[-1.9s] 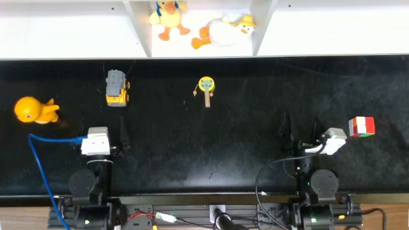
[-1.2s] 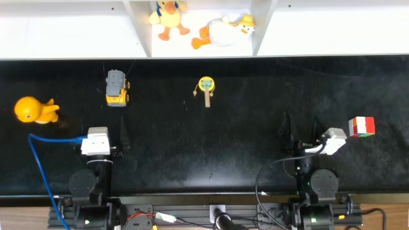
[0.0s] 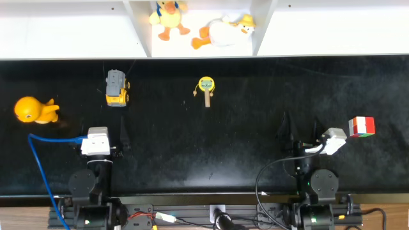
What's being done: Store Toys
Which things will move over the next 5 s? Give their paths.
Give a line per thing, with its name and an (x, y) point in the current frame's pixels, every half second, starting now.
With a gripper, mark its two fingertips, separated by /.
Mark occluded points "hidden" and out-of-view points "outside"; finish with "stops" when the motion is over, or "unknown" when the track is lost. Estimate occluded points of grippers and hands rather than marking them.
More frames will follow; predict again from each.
orange dinosaur toy: (36, 111) (36, 111) (36, 111) (36, 111) (36, 111) (36, 111) (36, 111) (36, 111) (36, 109) (32, 82) (34, 55)
left gripper: (83, 117)/(122, 116) (82, 117)/(122, 116) (33, 115)/(79, 106) (6, 114)/(33, 103) (5, 123)/(30, 115) (12, 129)/(36, 122) (19, 124)/(41, 118) (25, 120)/(46, 114) (27, 115)/(41, 110) (22, 87)/(33, 80) (24, 59)/(35, 51)

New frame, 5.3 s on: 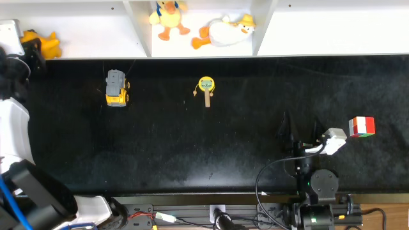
orange dinosaur toy: (39, 45) (43, 40) (45, 35) (45, 33) (45, 32) stops
left gripper: (28, 49)/(40, 41) (32, 43)/(43, 36) (35, 37)/(46, 30) (32, 36)/(51, 27) (27, 38)/(57, 25) (27, 36)/(59, 22) (29, 55)/(62, 44) (30, 74)/(65, 65) (48, 76)/(84, 69) (70, 74)/(107, 69) (90, 81)/(126, 78)

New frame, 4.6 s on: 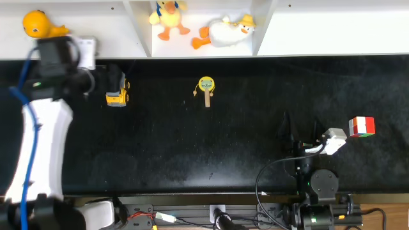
yellow and grey toy truck: (117, 88) (117, 88) (117, 88) (117, 88) (117, 88) (116, 88) (114, 84) (103, 60) (104, 45) (106, 35) (108, 31)
left gripper: (82, 75)/(118, 72) (94, 83)/(129, 81) (102, 90)/(136, 89) (101, 91)/(133, 90) (102, 91)/(129, 89) (107, 91)/(127, 90) (103, 87)/(123, 86) (94, 66)/(114, 65) (95, 51)/(115, 49) (97, 42)/(118, 40) (96, 38)/(121, 36)

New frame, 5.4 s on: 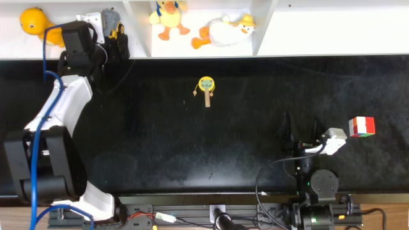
left gripper: (91, 38)/(125, 35) (89, 41)/(125, 38) (82, 70)/(118, 68) (90, 106)/(129, 104) (86, 117)/(124, 112) (78, 121)/(115, 112) (71, 124)/(105, 113) stops
right gripper: (286, 111)/(316, 117) (286, 111)/(316, 117) (286, 111)/(316, 117) (286, 111)/(316, 117) (286, 111)/(316, 117) (286, 111)/(316, 117) (286, 111)/(316, 117) (286, 111)/(316, 117) (286, 111)/(316, 117) (287, 111)/(317, 117) (285, 104)/(318, 108)

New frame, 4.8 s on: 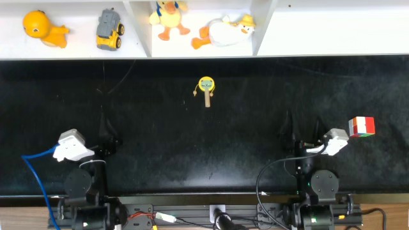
yellow rattle drum: (206, 89) (206, 89) (206, 89) hidden hidden (204, 89) (203, 89) (228, 94) (265, 77) (298, 43) (294, 28)
right gripper: (288, 110)/(319, 116) (279, 95)/(316, 96) (222, 83)/(255, 75) (191, 93)/(218, 83) (194, 98)/(217, 90) (199, 99)/(211, 95) (202, 99)/(207, 97) (227, 104)/(232, 102) (263, 87)/(268, 86) (296, 52)/(301, 52) (292, 40)/(297, 40)

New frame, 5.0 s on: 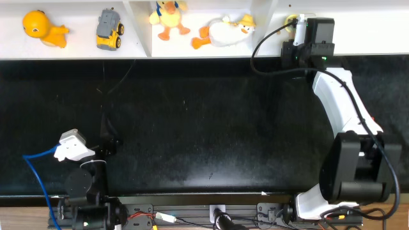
multicoloured puzzle cube: (362, 127) hidden hidden hidden hidden (362, 127) (361, 127) (361, 127) (359, 127) (394, 70) (380, 45)
right gripper: (292, 40)/(297, 40) (277, 38)/(309, 40) (317, 86)/(350, 90) (336, 108)/(359, 104) (351, 124)/(361, 109) (366, 139)/(363, 114) (364, 137)/(362, 116) (364, 135)/(360, 118) (365, 135)/(358, 118) (384, 78)/(400, 63) (371, 38)/(394, 45)

